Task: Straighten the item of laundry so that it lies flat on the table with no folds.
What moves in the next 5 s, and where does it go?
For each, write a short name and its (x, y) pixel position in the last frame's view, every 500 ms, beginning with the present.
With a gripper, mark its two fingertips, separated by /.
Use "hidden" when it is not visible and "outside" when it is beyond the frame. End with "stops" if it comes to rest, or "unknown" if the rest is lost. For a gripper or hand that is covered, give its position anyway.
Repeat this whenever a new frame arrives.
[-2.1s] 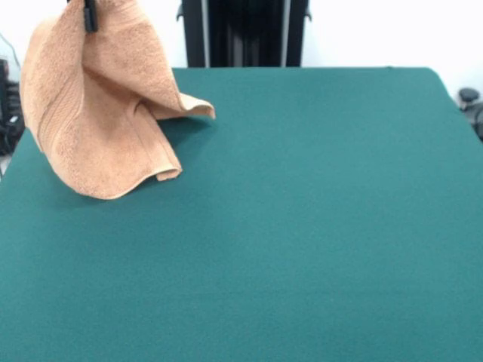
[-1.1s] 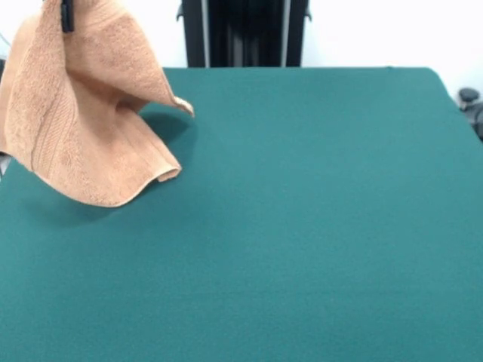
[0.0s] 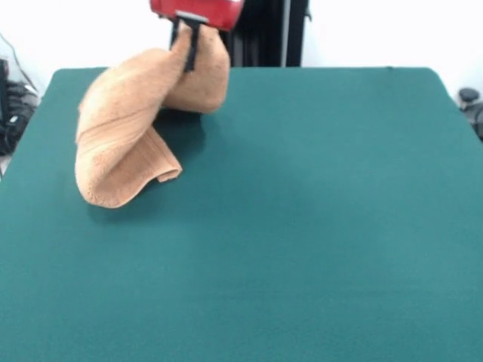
orange towel: (144, 114) (151, 125) (152, 129) (168, 121) (172, 114) (166, 105) (179, 100) (212, 101) (232, 97) (239, 90) (241, 98)
gripper: (185, 63)/(185, 63) (201, 83)/(201, 83) (203, 86)/(203, 86) (226, 80)/(226, 80) (229, 63)/(229, 63) (198, 53)/(198, 53) (206, 41)/(206, 41) (255, 32)/(255, 32) (265, 12)/(265, 12) (263, 1)/(263, 1) outside

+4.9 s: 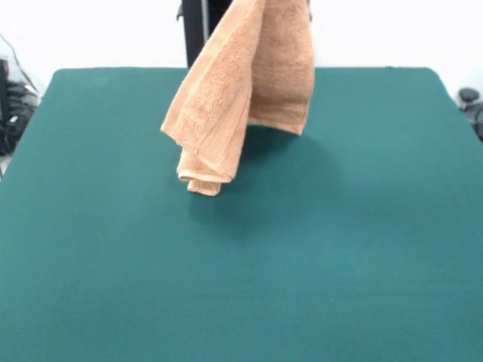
orange towel: (239, 87) (250, 141) (241, 153) (241, 153) (241, 153) (241, 153) (241, 153) (242, 153) (247, 152) stops
gripper: outside (263, 0)/outside outside (254, 11)/outside (180, 87)/(147, 67) (143, 155)/(105, 138) (109, 229)/(79, 222) (191, 215)/(167, 211) (267, 198)/(241, 199) (289, 188)/(261, 192) (301, 186)/(272, 191)

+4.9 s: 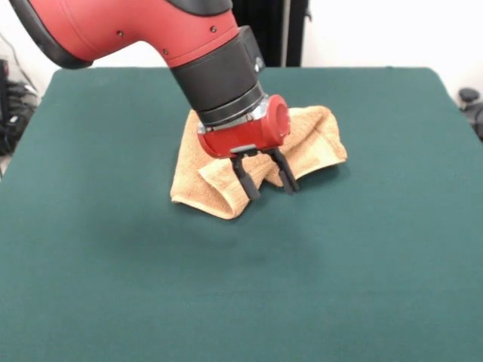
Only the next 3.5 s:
orange towel: (248, 154) (248, 154) (248, 154) (248, 154) (245, 158) (243, 161) stops
gripper: (299, 187)/(271, 191) (306, 183)/(277, 189) (293, 127)/(268, 135) (289, 85)/(267, 94) (300, 125)/(275, 132) (298, 153)/(272, 159) (275, 161)/(275, 161) (275, 161)/(275, 161)

